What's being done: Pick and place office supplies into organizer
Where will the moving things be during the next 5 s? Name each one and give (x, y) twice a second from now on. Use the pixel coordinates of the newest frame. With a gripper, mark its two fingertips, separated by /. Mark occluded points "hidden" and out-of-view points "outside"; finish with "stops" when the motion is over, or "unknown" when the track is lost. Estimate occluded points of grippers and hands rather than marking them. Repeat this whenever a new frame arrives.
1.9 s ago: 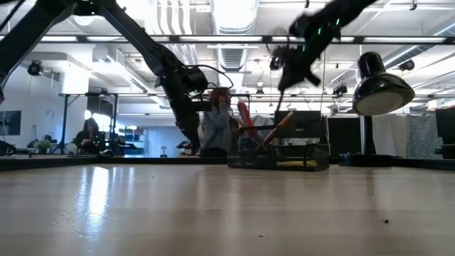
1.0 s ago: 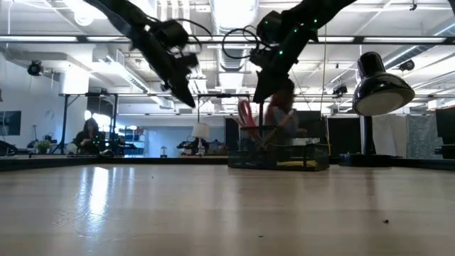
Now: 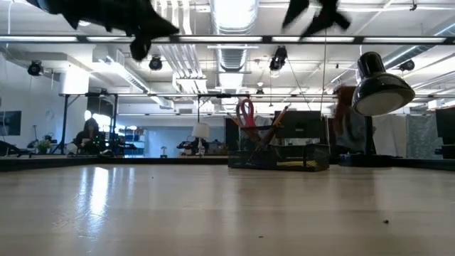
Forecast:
robot's left gripper: (179, 34)/(179, 34) outside (117, 14)/(117, 14) (125, 57)/(125, 57) (126, 74)/(126, 74) (128, 82)/(128, 82) (128, 88)/(128, 88) stops
robot's right gripper: (281, 43)/(296, 51) outside outside (369, 17)/(358, 45) (373, 42)/(364, 62) (369, 23)/(361, 45) outside/(361, 11) outside (373, 14)/(360, 42) (364, 71)/(355, 89) (349, 56)/(349, 74)

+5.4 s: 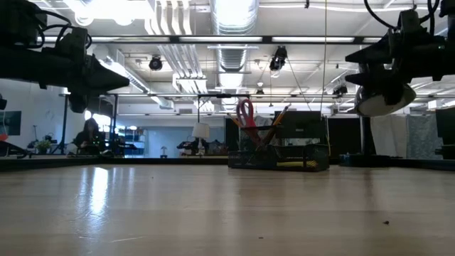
robot's left gripper: (129, 90)/(129, 90) (129, 90)/(129, 90) (129, 91)/(129, 91) (129, 91)/(129, 91) (129, 91)/(129, 91) (129, 91)/(129, 91) (118, 71)/(118, 71) (119, 85)/(119, 85) (108, 63)/(108, 63) (107, 74)/(107, 74) (107, 87)/(107, 87)
robot's right gripper: (344, 63)/(345, 79) (351, 29)/(348, 50) (355, 32)/(348, 44) (375, 59)/(355, 77) (372, 52)/(353, 69) stops

